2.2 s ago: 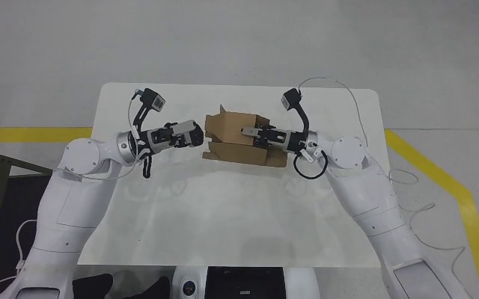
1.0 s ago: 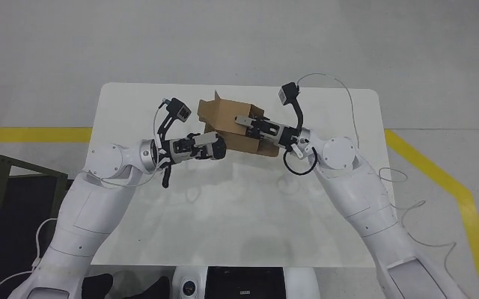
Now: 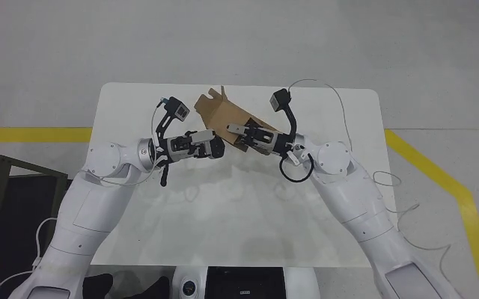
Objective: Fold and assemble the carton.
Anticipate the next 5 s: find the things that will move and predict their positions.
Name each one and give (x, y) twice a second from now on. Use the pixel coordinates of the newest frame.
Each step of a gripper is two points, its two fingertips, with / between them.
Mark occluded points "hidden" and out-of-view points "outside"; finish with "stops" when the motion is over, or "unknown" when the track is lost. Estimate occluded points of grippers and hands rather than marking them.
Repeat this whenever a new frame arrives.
brown cardboard carton: (231, 123) (239, 129) (241, 139) (241, 148) (237, 154) (234, 158) (233, 157) (239, 144) (249, 127) (242, 135) (239, 140)
robot's left gripper: (224, 146)/(213, 133) (203, 136)/(186, 120) (193, 138)/(174, 120) (208, 144)/(190, 127) (214, 143)/(192, 126) (215, 146)/(195, 129) (213, 143)/(193, 125) (207, 140)/(186, 122) (211, 148)/(190, 131) (207, 139)/(188, 122) (201, 135)/(180, 117)
robot's right gripper: (227, 127)/(227, 127) (240, 125)/(240, 125) (251, 139)/(250, 139) (245, 148)/(245, 148) (239, 154)/(239, 154) (234, 160)/(234, 160) (232, 162)/(232, 162) (239, 144)/(239, 144) (248, 121)/(248, 121) (240, 133)/(240, 133) (240, 136)/(240, 136)

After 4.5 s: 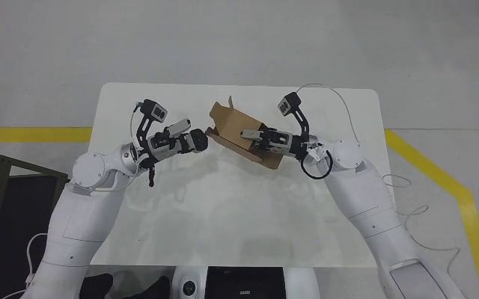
brown cardboard carton: (242, 135) (239, 140) (236, 145) (233, 150) (231, 152) (232, 147) (243, 133) (239, 136) (230, 146) stops
robot's left gripper: (207, 139)/(188, 122) (201, 135)/(180, 117) (201, 135)/(179, 117) (210, 135)/(188, 117) (214, 137)/(191, 119) (216, 137)/(193, 119) (205, 137)/(183, 119) (206, 134)/(183, 115) (212, 136)/(189, 118) (214, 138)/(189, 119) (206, 131)/(181, 113)
robot's right gripper: (240, 133)/(240, 133) (240, 136)/(240, 136) (238, 142)/(238, 143) (233, 152)/(233, 152) (230, 153)/(230, 153) (229, 151)/(229, 151) (243, 128)/(243, 128) (237, 134)/(237, 134) (229, 145)/(229, 145) stops

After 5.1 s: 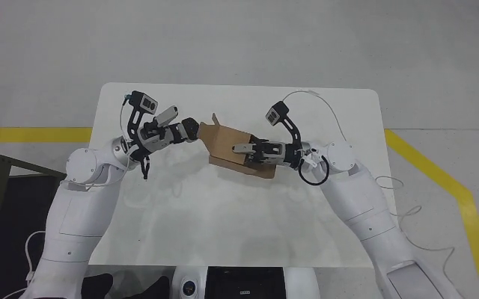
brown cardboard carton: (234, 149) (231, 174) (231, 177) (232, 168) (233, 165) (232, 165) (231, 164) (238, 159) stops
robot's left gripper: (200, 127)/(175, 109) (193, 127)/(169, 107) (213, 136)/(190, 116) (212, 142)/(186, 122) (214, 149)/(188, 128) (218, 149)/(193, 128) (219, 149)/(194, 128) (209, 140)/(183, 120) (199, 127)/(163, 108) (210, 135)/(189, 116) (203, 144)/(190, 128)
robot's right gripper: (232, 148)/(232, 148) (232, 179)/(232, 179) (228, 184)/(228, 184) (231, 167)/(231, 167) (231, 163)/(231, 163) (229, 165)/(229, 165) (229, 164)/(229, 164) (234, 159)/(234, 159) stops

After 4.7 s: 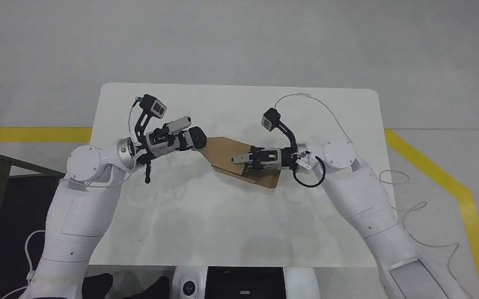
robot's left gripper: (206, 137)/(188, 119) (202, 144)/(190, 129) (207, 146)/(197, 132) (209, 152)/(207, 143) (201, 153)/(202, 140) (200, 160)/(201, 146) (209, 163)/(209, 149) (213, 166)/(210, 150) (216, 167)/(213, 152) (212, 163)/(210, 149) (191, 144)/(188, 141)

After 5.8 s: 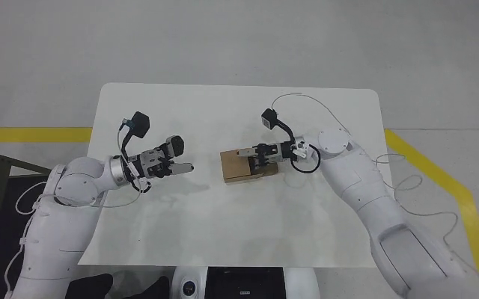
robot's left gripper: (183, 143)/(192, 168) (188, 137)/(203, 182) (207, 148)/(220, 198) (205, 150)/(218, 198) (217, 153)/(228, 199) (219, 146)/(234, 189) (222, 141)/(234, 184) (224, 142)/(231, 186) (219, 141)/(226, 185) (220, 142)/(226, 186) (223, 142)/(229, 187)
robot's right gripper: (239, 153)/(244, 162) (255, 143)/(256, 154) (263, 142)/(259, 152) (266, 136)/(262, 149) (264, 164)/(264, 175) (257, 163)/(263, 177) (246, 159)/(250, 171) (239, 155)/(240, 170) (251, 150)/(251, 164) (256, 146)/(255, 157) (250, 142)/(250, 153)

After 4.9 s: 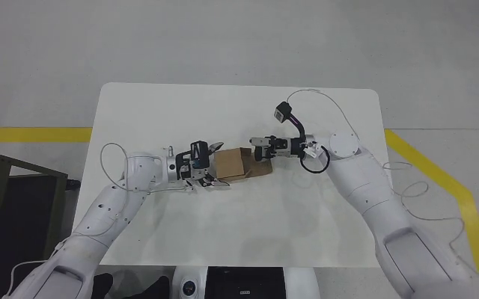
robot's right gripper: (252, 141)/(252, 152) (243, 148)/(242, 160) (240, 156)/(238, 169) (238, 158)/(236, 172) (249, 151)/(246, 164) (264, 154)/(260, 167) (258, 151)/(257, 166) (254, 168)/(255, 183) (250, 165)/(251, 180) (247, 165)/(247, 176) (252, 156)/(253, 169)

